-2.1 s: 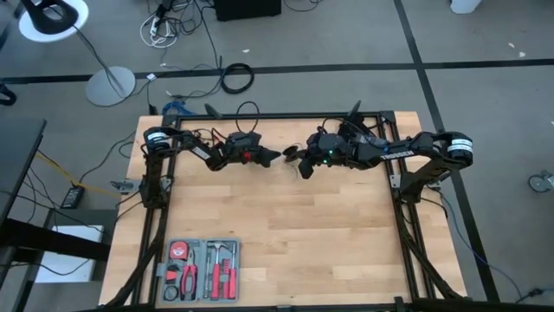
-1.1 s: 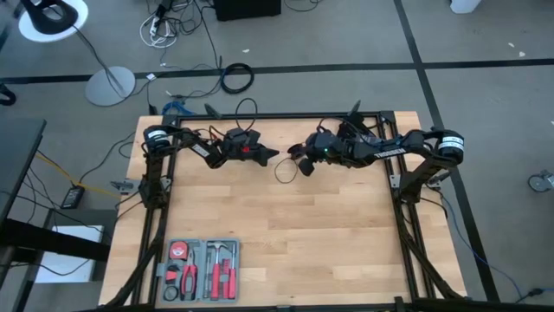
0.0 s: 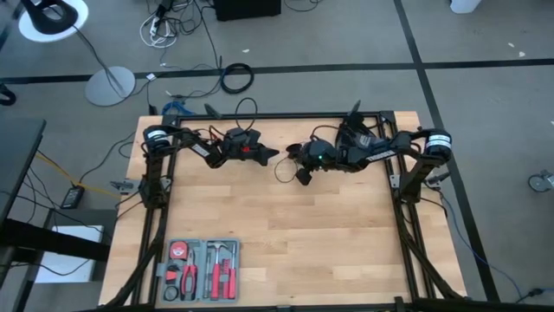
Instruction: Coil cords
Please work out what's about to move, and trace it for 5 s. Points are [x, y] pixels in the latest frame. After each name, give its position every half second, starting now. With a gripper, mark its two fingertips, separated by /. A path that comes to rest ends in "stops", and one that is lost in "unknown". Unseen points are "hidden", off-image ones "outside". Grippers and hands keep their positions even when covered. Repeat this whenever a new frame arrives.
black spool: [293, 151] [293, 150] [290, 149] [287, 148] [287, 148] [286, 150] [288, 158] [291, 164] [293, 165] stops
robot's left gripper: [279, 151]/[279, 151] [279, 152]/[279, 152] [279, 152]/[279, 152] [280, 149]/[280, 149] [284, 138]/[284, 138] [288, 143]/[288, 143] [295, 154]/[295, 154] [294, 161]/[294, 161] [293, 165]/[293, 165] [298, 160]/[298, 160] [297, 162]/[297, 162]
robot's right gripper: [296, 161]/[296, 161] [294, 152]/[294, 152] [297, 160]/[297, 160] [294, 151]/[294, 151] [290, 165]/[290, 165] [287, 165]/[287, 165] [293, 169]/[293, 169] [303, 177]/[303, 177] [310, 175]/[310, 175] [308, 170]/[308, 170] [310, 174]/[311, 174]

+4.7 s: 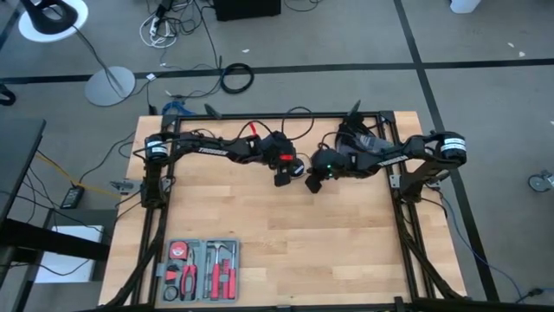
robot's left gripper: [296, 162]/[296, 162] [298, 162]/[298, 162] [297, 157]/[297, 157] [298, 160]/[298, 160] [296, 161]/[296, 161] [296, 161]/[296, 161] [296, 161]/[296, 161] [296, 160]/[296, 161] [293, 146]/[294, 154] [293, 148]/[293, 156] [295, 153]/[295, 161]
robot's right gripper: [308, 171]/[308, 171] [314, 175]/[314, 175] [312, 171]/[312, 171] [299, 179]/[299, 175] [300, 180]/[302, 172] [301, 181]/[302, 174] [306, 184]/[306, 184] [308, 183]/[308, 183] [306, 191]/[306, 191] stops

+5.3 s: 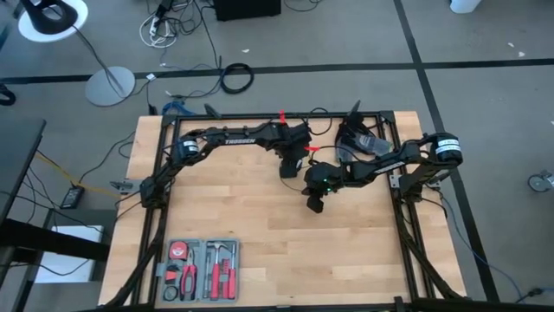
black spool: [293, 163] [290, 162] [287, 163] [283, 164] [280, 163] [277, 163] [272, 168] [270, 173] stops
thin brown cord: [294, 177] [298, 185] [309, 191] [321, 196] [326, 198] [331, 199] [329, 201] [323, 199] stops
robot's left gripper: [294, 154]/[294, 162] [290, 153]/[290, 161] [282, 156]/[282, 164] [278, 158]/[280, 166] [275, 161]/[277, 169] [271, 161]/[272, 169] [272, 162]/[274, 169] [264, 163]/[266, 170] [266, 161]/[269, 169] stops
robot's right gripper: [303, 193]/[303, 193] [310, 203]/[310, 203] [332, 217]/[332, 217] [365, 223]/[365, 223] [385, 229]/[385, 229] [393, 230]/[393, 230] [377, 227]/[377, 227] [357, 214]/[358, 214] [345, 211]/[351, 207] [295, 189]/[298, 182] [278, 195]/[280, 187]

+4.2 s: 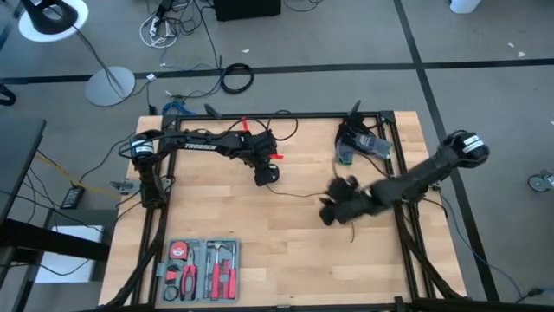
thin brown cord: [321, 198] [321, 198] [321, 198] [322, 198] [325, 200] [329, 202] [342, 214] [347, 214] [335, 203] [326, 209] [324, 213]
robot's right gripper: [322, 200]/[327, 194] [287, 189]/[289, 182] [279, 195]/[280, 187] [280, 195]/[281, 188] [287, 197]/[288, 191] [304, 202]/[304, 201] [348, 226]/[348, 226] [384, 226]/[384, 226] [339, 194]/[340, 192] [308, 199]/[310, 194] [293, 182]/[297, 173]

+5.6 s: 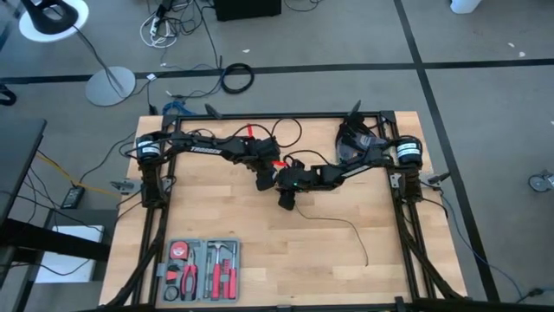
thin brown cord: [323, 218] [325, 218] [332, 219] [338, 220] stops
robot's right gripper: [277, 189]/[280, 181] [284, 195]/[284, 194] [320, 209]/[320, 209] [356, 224]/[356, 224] [361, 205]/[361, 205] [328, 208]/[329, 206] [298, 188]/[301, 180] [276, 202]/[277, 192] [273, 201]/[273, 199] [304, 201]/[304, 201] [335, 216]/[335, 216]

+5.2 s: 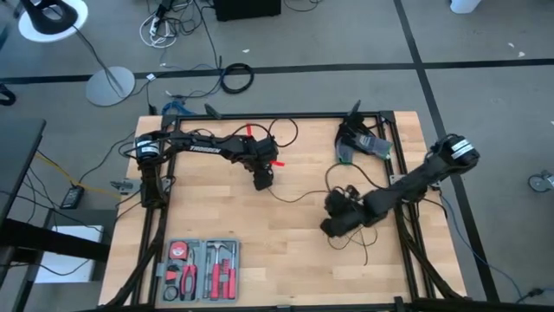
black spool: [266, 174] [266, 175] [267, 175] [269, 177] stops
robot's right gripper: [328, 208]/[328, 208] [285, 198]/[286, 194] [276, 203]/[278, 195] [280, 198]/[280, 197] [288, 202]/[288, 202] [286, 198]/[286, 198] [284, 198]/[284, 198] [294, 204]/[294, 204] [323, 213]/[323, 213] [326, 209]/[327, 208] [321, 207]/[321, 206]

